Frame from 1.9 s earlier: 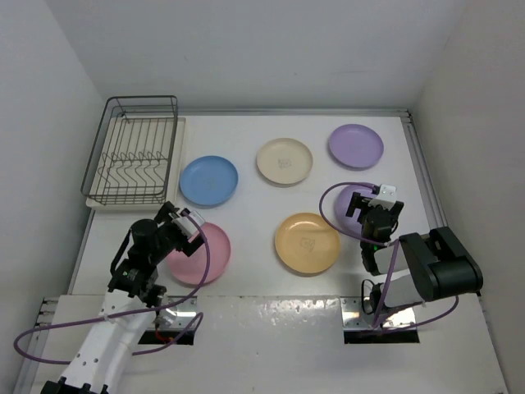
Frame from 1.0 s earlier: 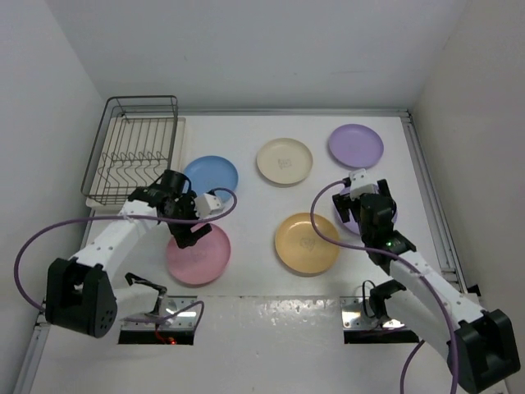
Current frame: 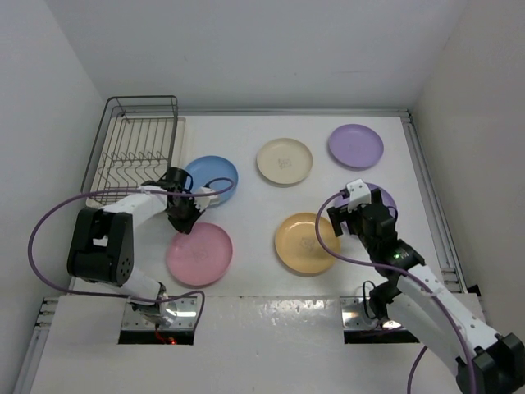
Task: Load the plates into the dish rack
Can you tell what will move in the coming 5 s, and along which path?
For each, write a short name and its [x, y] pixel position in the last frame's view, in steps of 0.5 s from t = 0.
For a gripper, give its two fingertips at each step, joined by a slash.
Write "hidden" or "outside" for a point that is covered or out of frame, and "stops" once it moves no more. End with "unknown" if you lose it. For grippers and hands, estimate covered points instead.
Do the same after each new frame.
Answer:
pink plate: [199, 254] [207, 226] [145, 147] [84, 139] hidden hidden [105, 157] stops
purple plate: [356, 146] [356, 146] [356, 146] [356, 146] [356, 146] [356, 146] [356, 146] [356, 146] [356, 145] [356, 139] [341, 140]
robot's left gripper: [190, 232]/[190, 232] [190, 201]/[190, 201] [119, 137]/[119, 137] [43, 129]/[43, 129] [47, 139]/[47, 139] [67, 149]/[67, 149] [76, 157]/[91, 159] [69, 132]/[99, 134] [107, 128]/[137, 135] [116, 138]/[144, 146] [162, 135]/[187, 148]
robot's right gripper: [334, 214]/[363, 201] [330, 209]/[359, 201] [329, 201]/[353, 196] [329, 196]/[352, 192] [327, 192]/[348, 188] [328, 192]/[350, 188] [320, 199]/[349, 194] [338, 165]/[365, 172] [376, 147]/[391, 163] [377, 156]/[378, 156] [368, 137]/[368, 137]

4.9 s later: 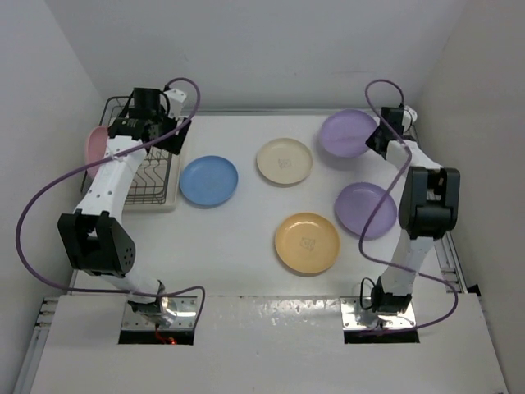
purple plate: [349, 133] [280, 187] [246, 209] [220, 180] [145, 120] [117, 135] [105, 147] [111, 156] stops
robot's left gripper: [153, 134]/[178, 146] [205, 144]/[224, 162] [216, 183]/[226, 192] [214, 182]/[214, 182] [104, 110]/[104, 110] [84, 130]/[84, 130] [85, 137]/[85, 137] [97, 151]/[97, 151] [80, 135]/[108, 138] [191, 137]/[212, 150] [205, 179]/[220, 192]
robot's right gripper: [374, 144]/[374, 144] [299, 178]/[299, 178] [272, 199]/[272, 198] [263, 201]/[282, 195] [272, 200]/[295, 194] [270, 193]/[293, 187] [271, 196]/[294, 190] [272, 198]/[296, 192] [279, 199]/[305, 193] [290, 207]/[317, 204] [299, 216]/[326, 213]

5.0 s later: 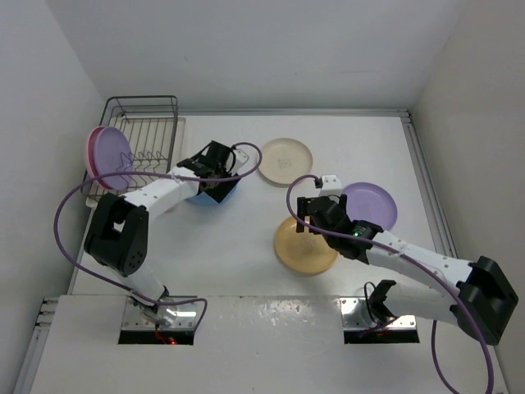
blue plate: [208, 181] [208, 181] [210, 181] [217, 202] [218, 204] [218, 204] [224, 224] [215, 173] [174, 123] [109, 128] [110, 137]
robot's left gripper: [206, 182]/[220, 195] [217, 198]/[224, 207] [224, 202]/[224, 202] [227, 224]/[231, 239] [191, 197]/[207, 211] [183, 213]/[201, 221] [200, 215]/[200, 215] [199, 183]/[199, 183] [121, 99]/[121, 99] [89, 114]/[89, 114] [95, 131]/[95, 131]
robot's right gripper: [299, 216]/[326, 214] [299, 217]/[326, 214] [301, 217]/[327, 214] [303, 214]/[330, 212] [306, 216]/[333, 214] [307, 217]/[334, 216] [312, 218]/[339, 217] [314, 219]/[341, 217] [314, 218]/[342, 216] [307, 204]/[335, 201] [305, 204]/[333, 201]

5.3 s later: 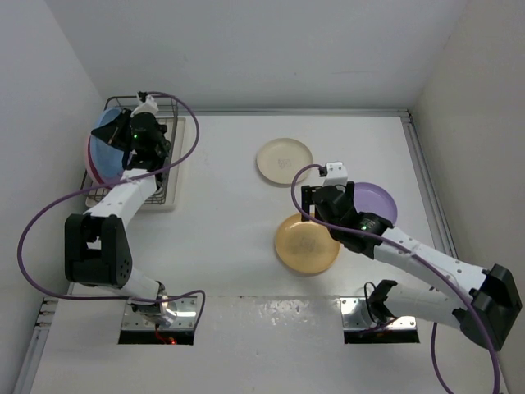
blue plate: [111, 143] [112, 151] [110, 156] [113, 151] [118, 156] stops
cream plate: [285, 161] [285, 161] [285, 161] [285, 161] [285, 161] [285, 161] [285, 161] [287, 164] [289, 166] [238, 132] [135, 126]
robot's left gripper: [94, 132]/[94, 132] [95, 144]/[95, 144] [91, 152]/[91, 152] [95, 147]/[95, 147] [96, 157]/[114, 160] [102, 123]/[131, 125] [242, 134]/[262, 149] [260, 157]/[278, 165] [268, 160]/[268, 160] [218, 95]/[218, 95] [118, 109]/[118, 109]
robot's right gripper: [306, 203]/[334, 200] [308, 205]/[336, 202] [310, 206]/[338, 204] [314, 206]/[342, 205] [315, 205]/[343, 204] [316, 207]/[346, 207] [349, 205]/[376, 219] [390, 216]/[408, 240] [387, 216]/[405, 237] [378, 205]/[398, 221] [351, 196]/[373, 205]

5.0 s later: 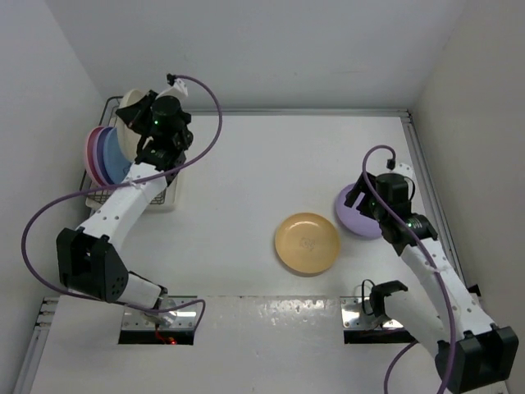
cream plate: [134, 126] [125, 143] [126, 151] [127, 154] [128, 156] stops
orange plate: [307, 243] [307, 243] [307, 243] [307, 243] [307, 243] [307, 243] [307, 243] [300, 245] [239, 179] [155, 121] [126, 137]
robot's left gripper: [119, 111]/[119, 111] [113, 128]/[113, 128] [109, 135]/[109, 135] [110, 146]/[110, 146] [117, 151]/[118, 151] [115, 128]/[139, 137] [263, 173]/[277, 194] [278, 229]/[284, 237] [245, 169]/[245, 169] [116, 108]/[116, 108] [110, 125]/[110, 125]
robot's right gripper: [349, 194]/[372, 204] [337, 184]/[362, 190] [339, 182]/[365, 188] [342, 184]/[370, 190] [344, 188]/[372, 195] [342, 190]/[372, 196] [359, 210]/[385, 226] [367, 232]/[393, 250] [366, 229]/[393, 246] [361, 211]/[387, 227] [357, 191]/[384, 206]

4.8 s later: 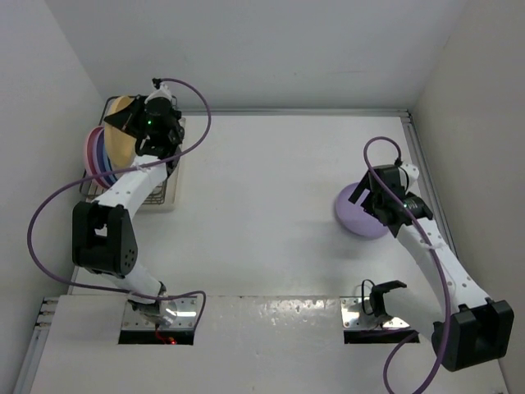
orange plate: [122, 132] [130, 142] [135, 149] [139, 158] stops
purple plate: [366, 210] [366, 210] [366, 210] [366, 210] [365, 208] [353, 195] [282, 210] [245, 211] [215, 166] [148, 127] hidden
robot's left gripper: [108, 119]/[108, 119] [114, 132]/[114, 132] [121, 139]/[121, 139] [119, 139]/[142, 151] [145, 116]/[174, 131] [164, 130]/[190, 149] [208, 170]/[225, 186] [222, 198]/[231, 208] [198, 169]/[199, 170] [121, 135]/[123, 135] [123, 147]/[124, 147]
robot's right gripper: [358, 197]/[384, 212] [357, 192]/[384, 207] [361, 194]/[387, 210] [361, 200]/[386, 219] [384, 217]/[397, 235] [377, 214]/[378, 214] [304, 205]/[305, 205] [277, 208]/[278, 207] [264, 203]/[286, 197] [274, 203]/[298, 199] [281, 205]/[305, 201]

